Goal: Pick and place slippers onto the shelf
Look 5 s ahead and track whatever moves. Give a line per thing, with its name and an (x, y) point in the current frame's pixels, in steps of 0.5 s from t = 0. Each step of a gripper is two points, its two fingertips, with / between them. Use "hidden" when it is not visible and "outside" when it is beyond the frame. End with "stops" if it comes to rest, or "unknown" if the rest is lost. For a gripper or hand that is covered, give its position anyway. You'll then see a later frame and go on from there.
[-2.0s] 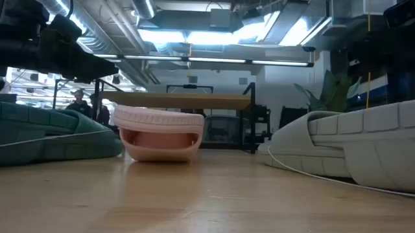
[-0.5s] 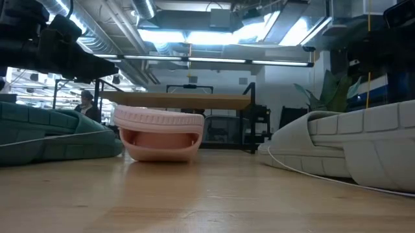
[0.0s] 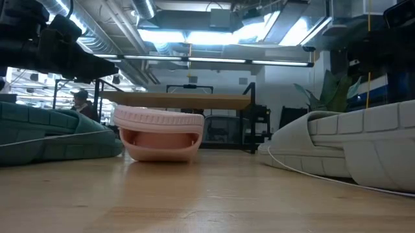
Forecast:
robot's left gripper: (117, 70)/(113, 66) (117, 70)/(113, 66) (117, 70)/(113, 66) (117, 70)/(113, 66) (109, 56)/(99, 49) (111, 56)/(106, 52) (109, 58)/(109, 58) (110, 59)/(109, 58) (111, 61)/(111, 60) (108, 43)/(107, 42) (101, 38)/(101, 38)
robot's right gripper: (369, 37)/(350, 46) (369, 37)/(350, 46) (369, 38)/(350, 46) (369, 36)/(350, 43) (368, 30)/(349, 38) (365, 40)/(347, 49) (355, 55)/(347, 59) (351, 52)/(350, 52) (350, 51)/(350, 51) (353, 33)/(353, 33) (356, 13)/(356, 14)

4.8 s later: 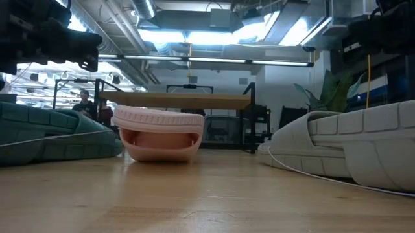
robot's left gripper: (100, 38)/(99, 37) (100, 36)/(100, 36) (102, 42)/(102, 42) (106, 45)/(106, 45) (108, 47)/(108, 47) (108, 48)/(108, 48) (108, 49)/(108, 49) (108, 50)/(108, 50) (107, 55)/(107, 55) stops
robot's right gripper: (352, 27)/(351, 27) (355, 4)/(355, 4) outside (359, 8)/(359, 8) (368, 20)/(367, 20) (352, 40)/(349, 39) (358, 40)/(338, 39) (356, 68)/(332, 62) (353, 103)/(328, 90) (340, 125)/(319, 108) (332, 131)/(316, 119)

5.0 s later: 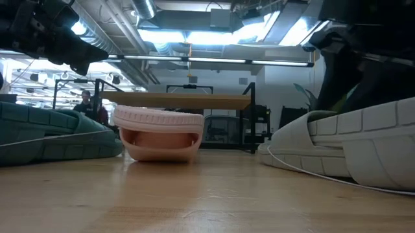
beige slipper: (351, 144) (351, 144) (350, 145) (350, 145) (344, 135) (338, 68) (293, 28) (260, 19) (246, 21) (235, 26) (228, 42)
robot's right gripper: (332, 131)/(316, 119) (333, 132)/(324, 125) (331, 137)/(322, 131) (327, 136)/(326, 135) (316, 102)/(315, 102) (298, 57)/(298, 57) (268, 13)/(268, 13) (252, 4)/(252, 4) (246, 17)/(246, 17) (229, 23)/(229, 24) (222, 44)/(223, 44)

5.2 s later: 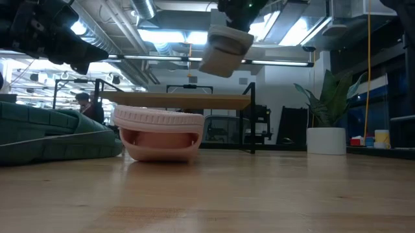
beige slipper: (226, 51) (225, 52) (219, 71) (225, 63) (230, 67) (230, 72) (230, 71) (231, 77) stops
robot's right gripper: (222, 50)/(222, 50) (220, 50)/(220, 50) (216, 65)/(216, 65) (224, 62)/(224, 62) (227, 66)/(227, 66) (228, 69)/(228, 70) (230, 71)/(230, 71) (229, 78)/(229, 78) stops

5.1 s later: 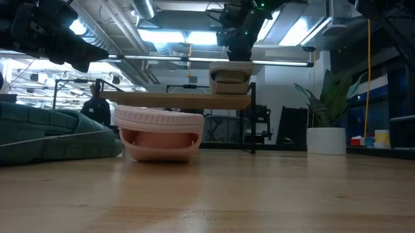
robot's left gripper: (107, 55)/(107, 55) (107, 55)/(107, 55) (107, 55)/(107, 55) (107, 55)/(107, 55) (107, 55)/(107, 55) (106, 55)/(106, 55) (104, 54)/(104, 54) (108, 29)/(108, 29) (122, 10)/(122, 10) (140, 29)/(140, 29) (159, 34)/(159, 34)
robot's right gripper: (228, 79)/(229, 80) (227, 79)/(229, 80) (226, 72)/(228, 74) (226, 45)/(228, 49) (215, 27)/(214, 32) outside outside (302, 8)/(296, 14) (304, 12)/(298, 17) (308, 17)/(301, 22) (312, 22)/(305, 26)

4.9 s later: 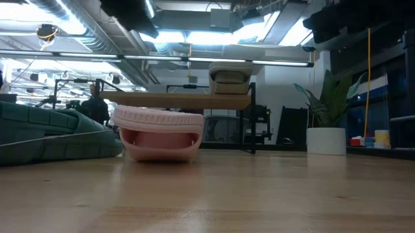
robot's left gripper: (157, 35)/(157, 35) (164, 42)/(164, 42) (168, 46)/(168, 46) (170, 52)/(170, 52) (171, 52)/(168, 50) (172, 56)/(170, 53) (175, 81)/(175, 84) (175, 90)/(175, 95) (175, 91)/(175, 95) (171, 113)/(170, 121) (171, 113)/(171, 121)
robot's right gripper: (311, 19)/(304, 23) (313, 25)/(306, 29) (313, 26)/(306, 30) (313, 25)/(306, 30) (313, 25)/(306, 30) (314, 28)/(307, 32) (315, 31)/(308, 35) stops

